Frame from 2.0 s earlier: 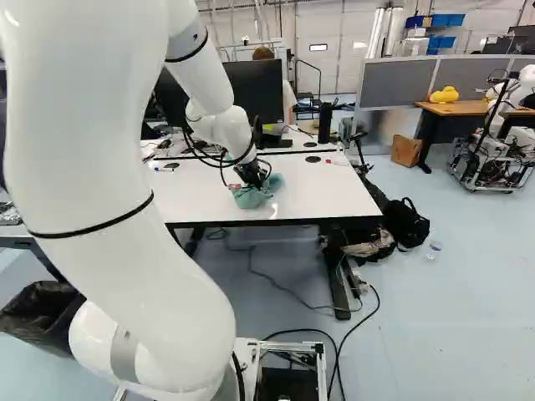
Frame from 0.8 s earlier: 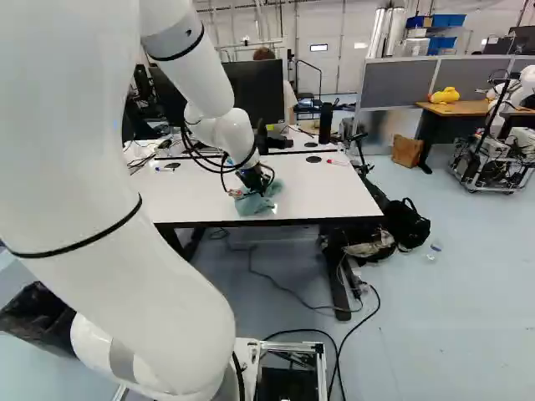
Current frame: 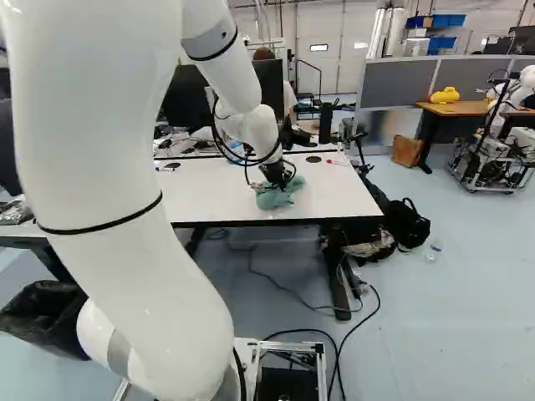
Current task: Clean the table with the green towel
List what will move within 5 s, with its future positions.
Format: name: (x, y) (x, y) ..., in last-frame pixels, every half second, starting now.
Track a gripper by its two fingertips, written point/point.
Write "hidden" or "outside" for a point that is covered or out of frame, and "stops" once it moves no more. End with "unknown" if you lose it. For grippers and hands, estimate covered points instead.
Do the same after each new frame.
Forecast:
green towel: (279, 192) (283, 186) (273, 185) (263, 184) (255, 190) (253, 195) (257, 200) (267, 200) (266, 198) (257, 193) (245, 192)
robot's right gripper: (284, 194)/(286, 194) (286, 187)/(288, 188) (277, 183)/(280, 184) (266, 185)/(268, 185) (257, 190)/(260, 191) (254, 197)/(257, 198) (262, 203)/(264, 204) (272, 202)/(274, 203) (270, 197)/(273, 198) (260, 188)/(262, 189) (247, 188)/(249, 188)

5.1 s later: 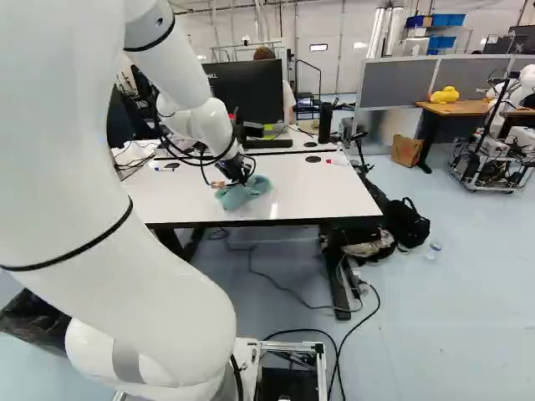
green towel: (242, 192) (230, 192) (224, 192) (226, 190) (236, 184) (246, 178) (256, 176) (267, 176) (277, 177) (280, 183) (280, 188)
robot's right gripper: (244, 188)/(247, 188) (232, 188)/(234, 188) (224, 188)/(226, 188) (225, 186)/(227, 186) (236, 175)/(239, 175) (248, 169)/(251, 170) (261, 169)/(264, 170) (275, 169)/(277, 170) (283, 170)/(285, 171) (283, 178)/(285, 179) (283, 187)/(285, 187)

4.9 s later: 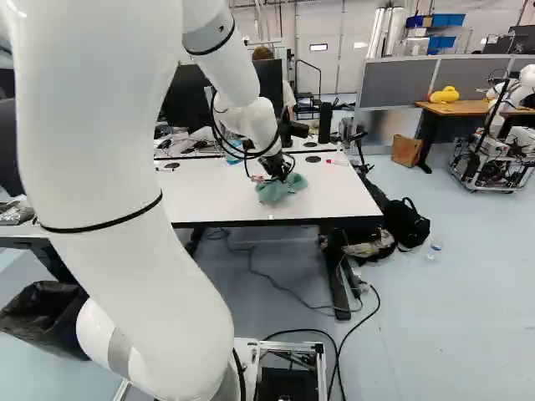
green towel: (280, 188) (279, 190) (277, 191) (287, 190) (295, 189) (292, 186) (281, 187) (273, 190) (266, 190) (257, 189) (247, 191)
robot's right gripper: (283, 185)/(285, 186) (282, 188)/(285, 189) (279, 196)/(281, 196) (291, 196)/(293, 197) (300, 191)/(303, 192) (294, 187)/(296, 187) (283, 189)/(285, 190) (274, 193)/(276, 194) (270, 188)/(272, 188) (257, 184)/(260, 185) (245, 186)/(247, 187)

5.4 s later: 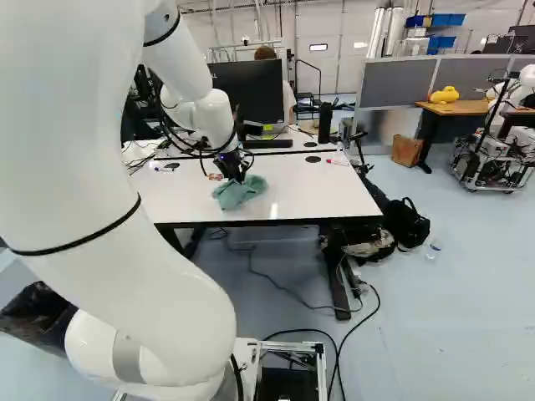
green towel: (239, 192) (239, 188) (238, 176) (233, 171) (227, 166) (220, 162) (215, 161) (212, 161) (212, 166) (213, 171) (213, 173)
robot's right gripper: (241, 188)/(243, 188) (241, 185)/(244, 186) (241, 171)/(244, 171) (238, 164)/(240, 165) (230, 160)/(233, 161) (224, 157)/(226, 157) (216, 155)/(218, 155) (213, 154)/(216, 154) (201, 151)/(226, 154) (202, 151)/(230, 154) (209, 153)/(238, 157)

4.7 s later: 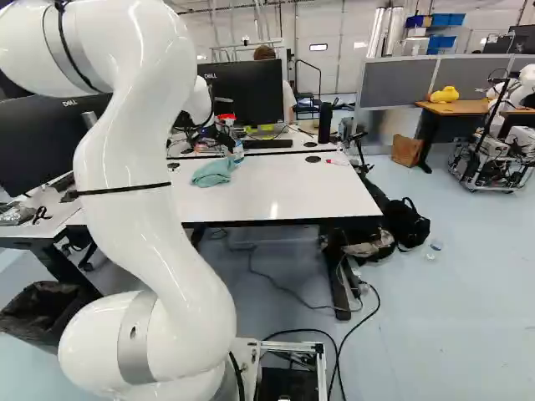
robot's right gripper: (204, 152)/(233, 155) (213, 154)/(242, 158) (218, 157)/(248, 162) (219, 162)/(250, 168) (216, 167)/(249, 174) (216, 169)/(250, 175) (219, 170)/(252, 176) (223, 173)/(256, 178) (228, 177)/(262, 181) (232, 182)/(266, 185) (232, 187)/(267, 188)

